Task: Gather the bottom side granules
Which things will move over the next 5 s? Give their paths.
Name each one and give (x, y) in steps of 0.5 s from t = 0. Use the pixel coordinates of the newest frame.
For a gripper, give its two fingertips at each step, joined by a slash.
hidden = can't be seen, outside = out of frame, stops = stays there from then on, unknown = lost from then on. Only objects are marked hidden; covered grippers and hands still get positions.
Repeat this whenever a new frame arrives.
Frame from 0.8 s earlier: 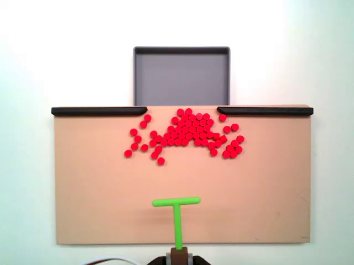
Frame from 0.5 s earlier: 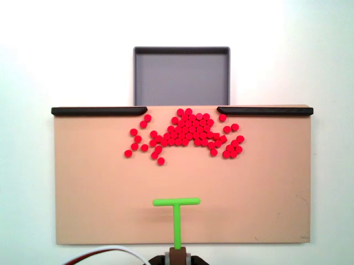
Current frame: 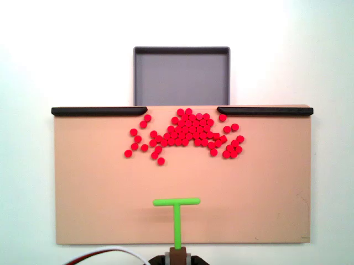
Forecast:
green T-shaped pusher with brown handle: (177, 234) (174, 234) (174, 234) (174, 234) (167, 239) (161, 233) (160, 220) (159, 208) (155, 198) (152, 184) (150, 178)
red granule: (161, 161) (161, 161) (161, 161) (161, 161) (161, 161) (161, 161) (161, 161) (161, 161) (161, 160) (161, 146) (160, 140)
red granule: (154, 156) (154, 156) (154, 156) (154, 156) (154, 156) (154, 156) (154, 156) (154, 156) (154, 156) (152, 146) (150, 140)
red granule: (158, 150) (158, 150) (158, 150) (158, 150) (158, 150) (158, 150) (158, 150) (158, 150) (158, 150) (157, 141) (155, 135)
red granule: (144, 148) (144, 148) (144, 148) (144, 148) (144, 148) (144, 148) (144, 148) (144, 148) (144, 148) (144, 146) (143, 140)
red granule: (134, 147) (134, 147) (134, 147) (134, 147) (134, 147) (134, 147) (134, 147) (134, 147) (134, 147) (134, 146) (132, 139)
red granule: (153, 143) (153, 143) (153, 143) (153, 143) (153, 143) (153, 143) (153, 143) (153, 143) (153, 143) (150, 140) (147, 134)
red granule: (159, 139) (159, 139) (159, 139) (159, 139) (159, 139) (159, 139) (159, 139) (159, 139) (159, 139) (160, 135) (160, 130)
red granule: (164, 143) (164, 143) (164, 143) (164, 143) (164, 143) (164, 143) (164, 143) (164, 143) (164, 143) (164, 140) (165, 135)
red granule: (167, 136) (167, 136) (167, 136) (167, 136) (167, 136) (167, 136) (167, 136) (167, 136) (167, 136) (168, 134) (169, 129)
black robot gripper: (167, 256)/(189, 256) (164, 256)/(186, 255) (164, 256)/(186, 255) (163, 255)/(185, 255) (157, 259)/(178, 259) (152, 250)/(171, 251) (150, 235)/(169, 236) (148, 221)/(167, 222) (145, 210)/(164, 211) (141, 195)/(160, 197) (141, 189)/(159, 190)

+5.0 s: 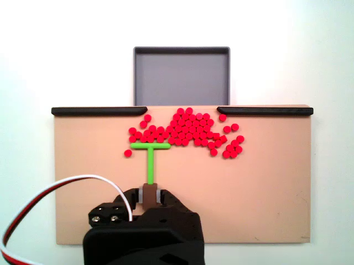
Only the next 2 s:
green T-shaped pusher with brown handle: (150, 178) (164, 202) (178, 226) (192, 226) (192, 226)
black robot gripper: (141, 189)/(159, 190) (154, 216)/(173, 217) (167, 242)/(188, 243) (182, 242)/(203, 243) (182, 242)/(204, 243)

